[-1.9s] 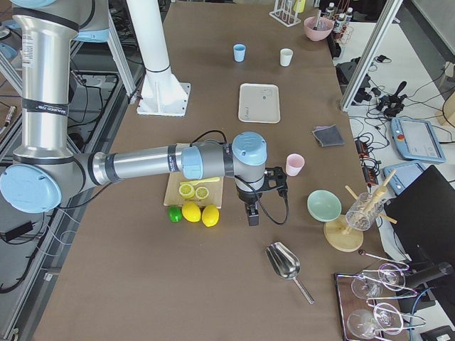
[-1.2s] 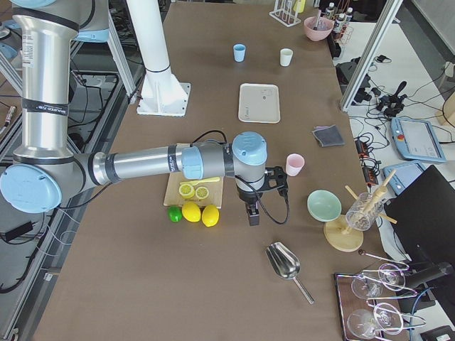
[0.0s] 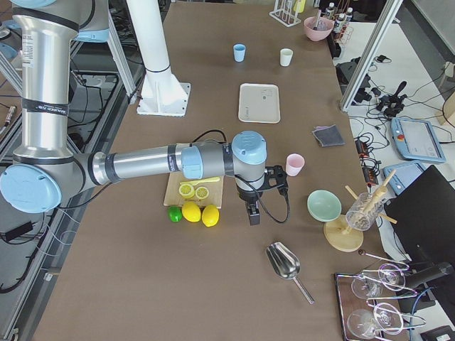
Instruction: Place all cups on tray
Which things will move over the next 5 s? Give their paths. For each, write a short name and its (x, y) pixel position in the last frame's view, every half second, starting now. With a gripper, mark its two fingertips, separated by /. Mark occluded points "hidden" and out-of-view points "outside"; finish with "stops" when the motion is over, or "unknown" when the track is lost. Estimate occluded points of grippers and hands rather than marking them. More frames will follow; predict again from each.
robot's left gripper: outside outside outside outside outside outside (247, 5)/(246, 11) (244, 23)/(243, 29) (243, 34)/(242, 40) (241, 39)/(240, 44) (239, 45)/(239, 45)
robot's right gripper: (248, 198)/(253, 221) (246, 196)/(251, 219) (244, 192)/(249, 216) (244, 190)/(249, 214) (242, 188)/(249, 211) (242, 186)/(249, 209) (248, 176)/(254, 197) (252, 170)/(258, 190) (252, 167)/(258, 187) (251, 166)/(258, 184) (255, 161)/(260, 180)

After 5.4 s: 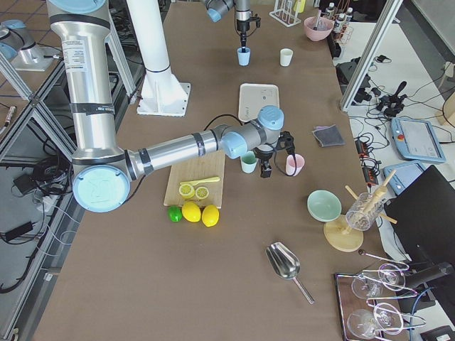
blue cup: (244, 56) (252, 71) (252, 77) (251, 82) (251, 83) (251, 83) (251, 83) (251, 83) (251, 83) hidden hidden
green cup: (248, 162) (248, 162) (248, 163) (247, 163) (249, 147) (252, 122) (255, 102) (253, 106) stops
robot's left gripper: (244, 49)/(244, 49) (251, 62)/(251, 63) (251, 71)/(251, 71) (250, 74)/(250, 74) (254, 56)/(255, 63) (257, 33)/(256, 41) (261, 22)/(259, 30) (263, 22)/(261, 31) (271, 22)/(271, 31) (284, 31)/(285, 39) (283, 40)/(285, 48)
robot's right gripper: (258, 157)/(263, 175) (253, 154)/(257, 171) (248, 158)/(252, 172) (248, 165)/(250, 170) (252, 162)/(253, 162) (264, 126)/(264, 127) (254, 104)/(254, 104) (251, 106)/(251, 107) (256, 98)/(256, 106) (275, 102)/(276, 117) (281, 109)/(283, 124)

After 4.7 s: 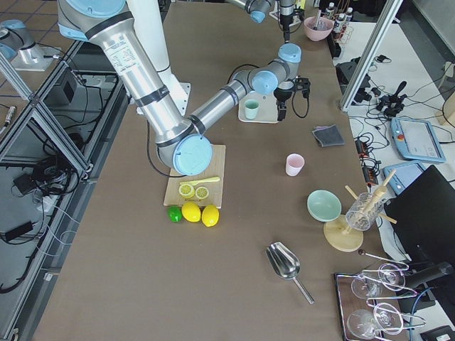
cream cup: hidden hidden (286, 57) (285, 66) (281, 74) (275, 80) (269, 86) stops
pink cup: (294, 165) (294, 165) (294, 165) (294, 165) (294, 165) (294, 165) (294, 165) (292, 165) (286, 148) (280, 126) (275, 111)
robot's left gripper: (285, 36)/(286, 43) (282, 44)/(283, 51) (284, 49)/(284, 52) (287, 58)/(287, 58) (272, 74)/(272, 75) (267, 78)/(268, 79) (266, 68)/(268, 75) (270, 56)/(273, 62) (269, 46)/(271, 52) (270, 29)/(270, 35) (269, 7)/(268, 14)
robot's right gripper: (280, 107)/(281, 122) (282, 109)/(283, 124) (284, 110)/(285, 126) (292, 127)/(294, 143) (297, 149)/(299, 165) (296, 157)/(298, 174) (293, 161)/(295, 177) (288, 166)/(289, 178) (289, 169)/(289, 170) (292, 140)/(292, 141) (269, 111)/(269, 112)

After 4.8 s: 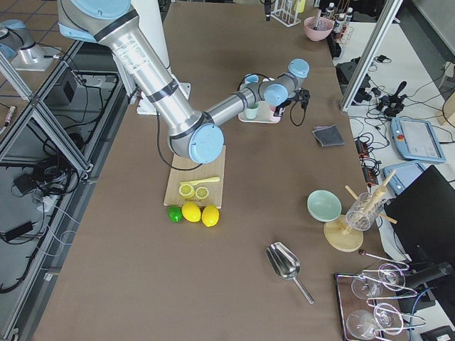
pink cup: (276, 111) (273, 110) (269, 109) stops
robot's left gripper: (269, 12)/(268, 18) (269, 4)/(268, 10) (269, 3)/(267, 10) (268, 3)/(266, 9) outside outside stops
robot's right gripper: (277, 117)/(276, 117) (263, 109)/(263, 109) (265, 106)/(265, 109) (281, 102)/(280, 116) (281, 130)/(283, 149) (261, 172)/(265, 194) (252, 192)/(256, 216) (251, 194)/(253, 218) (247, 196)/(249, 220) (244, 198)/(248, 223) (238, 211)/(243, 235)

